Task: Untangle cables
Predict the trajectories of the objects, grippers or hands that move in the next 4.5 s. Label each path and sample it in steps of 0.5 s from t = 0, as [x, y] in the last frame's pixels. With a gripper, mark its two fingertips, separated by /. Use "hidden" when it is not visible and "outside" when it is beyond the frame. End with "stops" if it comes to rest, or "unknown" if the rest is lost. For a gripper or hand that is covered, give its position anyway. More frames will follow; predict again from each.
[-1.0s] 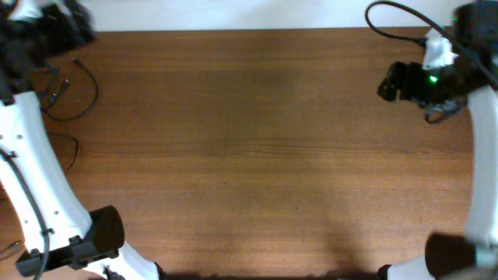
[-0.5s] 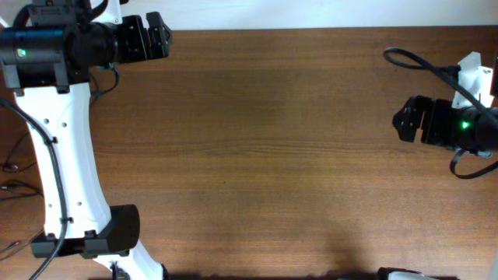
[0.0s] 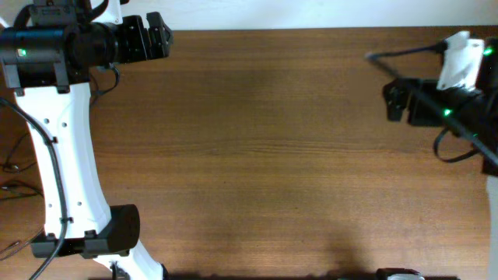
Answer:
robot's left gripper: [125, 45]/[169, 36] [126, 45]/[170, 36] [126, 45]/[170, 36] [126, 45]/[170, 36] [125, 63]/[169, 58] [137, 152]/[178, 152] [147, 169]/[188, 173] stops
robot's right gripper: [388, 92]/[437, 95] [355, 163]/[398, 156] [350, 172]/[390, 165] stops

